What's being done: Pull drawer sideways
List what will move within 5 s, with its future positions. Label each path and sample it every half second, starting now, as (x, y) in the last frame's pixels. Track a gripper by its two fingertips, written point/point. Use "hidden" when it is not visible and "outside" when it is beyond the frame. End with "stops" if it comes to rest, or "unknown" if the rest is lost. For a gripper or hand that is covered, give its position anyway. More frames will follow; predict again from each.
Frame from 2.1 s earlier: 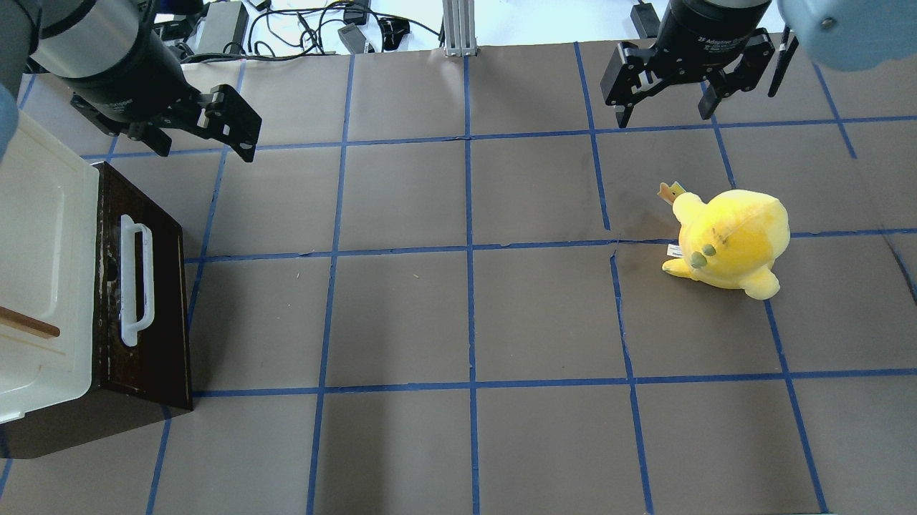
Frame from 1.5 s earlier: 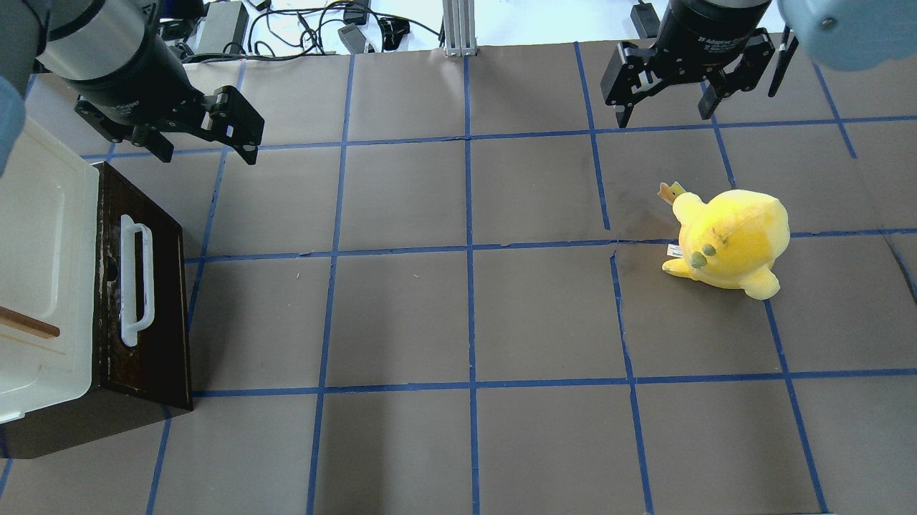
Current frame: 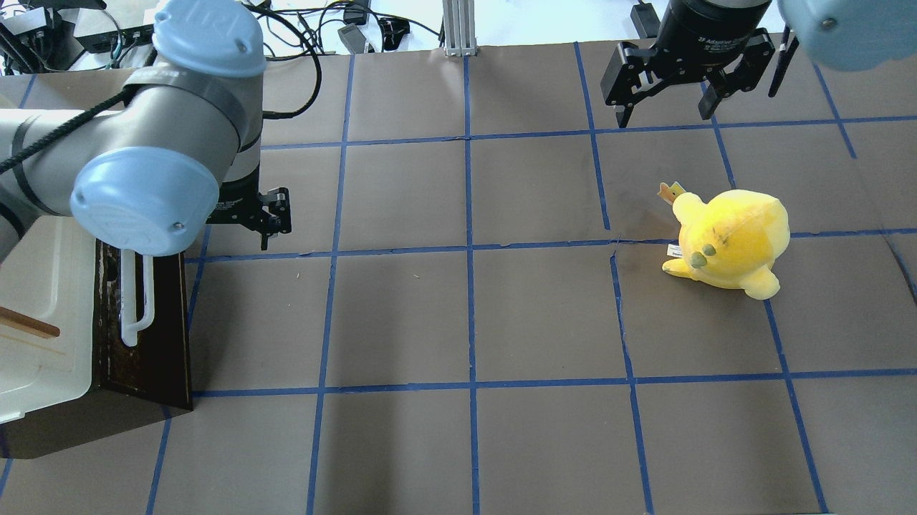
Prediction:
robot's left gripper: (184, 253)/(257, 252) (163, 259)/(233, 266) (149, 266)/(213, 279) (143, 266)/(199, 288) (137, 268)/(187, 295) (138, 273)/(184, 303) (129, 276)/(175, 304) (125, 271)/(169, 299) (123, 274)/(162, 298) (122, 274)/(156, 295) (123, 276)/(151, 293)

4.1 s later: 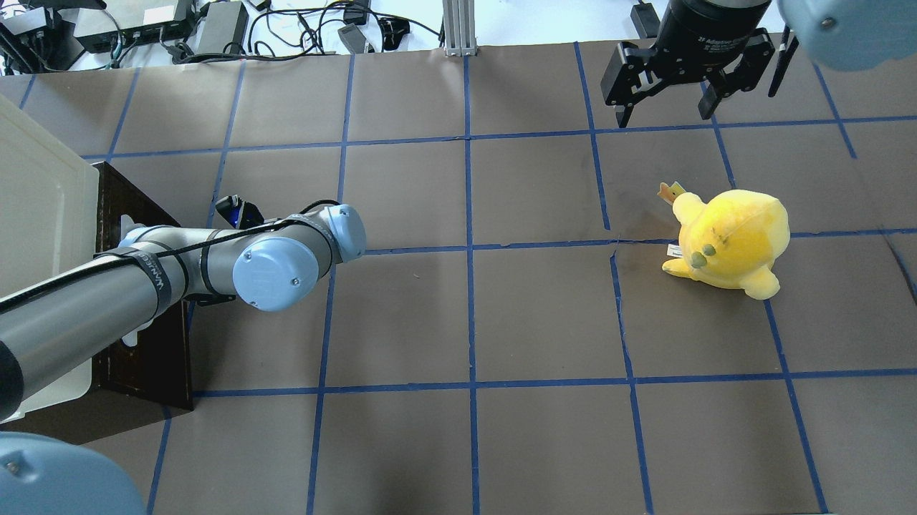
dark wooden drawer with white handle: (135, 283) (135, 283) (135, 283) (135, 283) (135, 283) (135, 283) (136, 283) (141, 282) (146, 281) (150, 280) (154, 279)
robot's left gripper: (123, 274)/(160, 298) (122, 274)/(155, 295) (124, 276)/(150, 293) (128, 280)/(145, 291) (131, 282)/(142, 290) (132, 282)/(142, 289) (135, 280)/(146, 287) (150, 276)/(160, 283) (167, 269)/(177, 276) (180, 268)/(190, 275) (189, 267)/(199, 273)

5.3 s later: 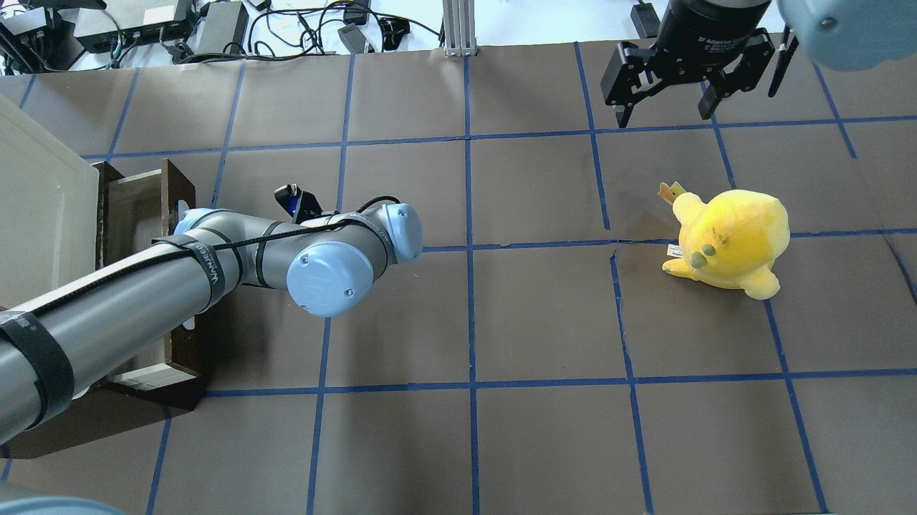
robot's left gripper: (191, 265)/(201, 272) (197, 262)/(207, 268) (201, 266)/(212, 273) (195, 260)/(219, 275) (209, 239)/(240, 256) (245, 219)/(286, 231) (250, 196)/(320, 203) (212, 183)/(290, 182) (197, 175)/(274, 171) (194, 170)/(268, 169) (185, 164)/(258, 168)

